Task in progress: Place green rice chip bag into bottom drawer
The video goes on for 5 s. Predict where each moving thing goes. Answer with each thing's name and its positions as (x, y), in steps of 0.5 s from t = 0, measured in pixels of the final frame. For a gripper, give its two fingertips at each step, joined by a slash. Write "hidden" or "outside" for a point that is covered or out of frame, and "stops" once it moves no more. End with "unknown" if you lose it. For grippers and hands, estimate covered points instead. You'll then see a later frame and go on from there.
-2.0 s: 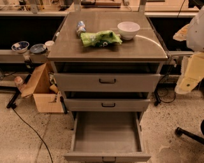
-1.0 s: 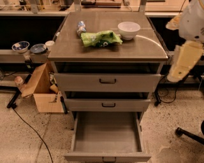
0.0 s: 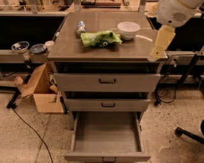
robot gripper with yellow fingers: (152, 60)/(146, 15) (145, 56)/(140, 15) (137, 55)/(132, 18) (130, 51)/(125, 15) (121, 46)/(116, 10) (115, 42)/(108, 7) (106, 41)/(100, 8) (101, 45)/(92, 14) (101, 47)/(93, 17) (100, 48)/(93, 19) (99, 50)/(92, 20)

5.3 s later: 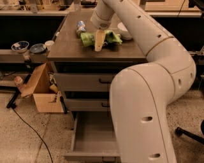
green rice chip bag: (100, 39) (100, 39) (100, 38) (100, 38) (100, 38) (100, 38) (104, 37) (108, 37) (110, 36) (112, 35) (113, 34)
robot gripper with yellow fingers: (98, 50)/(91, 21) (96, 48)/(91, 25) (94, 42)/(91, 33) (94, 40)/(91, 34) (94, 40)/(91, 35) (94, 39)/(92, 34) (99, 38)/(97, 32) (105, 37)/(102, 30) (108, 36)/(105, 29) (111, 35)/(107, 28) (112, 34)/(108, 27)

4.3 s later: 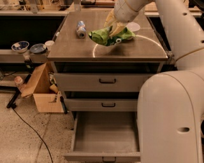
green rice chip bag: (111, 36) (113, 35) (114, 33) (117, 34) (124, 39) (125, 47) (126, 55) (127, 61) (127, 62) (129, 63) (130, 72)
robot gripper with yellow fingers: (110, 36)/(106, 29) (111, 34)/(108, 27) (113, 33)/(109, 26) (116, 34)/(112, 27) (122, 39)/(119, 32) (122, 48)/(118, 41) (122, 56)/(118, 51) (122, 64)/(119, 58) (122, 64)/(119, 59) (123, 65)/(120, 60) (124, 73)/(121, 67)

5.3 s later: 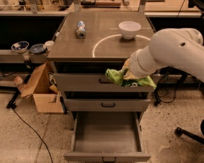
green rice chip bag: (130, 79) (127, 86) (125, 94) (123, 101) (123, 106) (122, 109) (120, 112) (116, 119) (112, 123) (110, 126) (109, 127)
robot gripper with yellow fingers: (125, 78)/(122, 73) (121, 86)/(119, 80) (118, 93)/(116, 88) (116, 101)/(114, 96) (116, 106)/(114, 101) (116, 109)/(114, 104) (114, 112)/(113, 107) (111, 118)/(109, 113) (107, 122)/(106, 117) (106, 125)/(104, 121) (104, 127)/(102, 123)

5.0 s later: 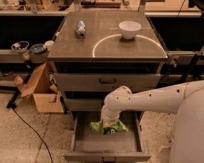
green rice chip bag: (109, 127) (105, 130) (102, 131) (101, 131) (101, 131) (102, 131) (100, 136) (97, 136) (97, 135) (97, 136) (98, 137)
robot gripper with yellow fingers: (104, 127)/(102, 123) (100, 130)/(99, 125) (97, 131)/(96, 127) (96, 131)/(95, 127) (96, 131)/(95, 127) (97, 132)/(97, 128) (96, 136)/(95, 132) (95, 136)/(94, 132) (96, 133)/(95, 130) (96, 135)/(95, 131) (97, 136)/(96, 132)

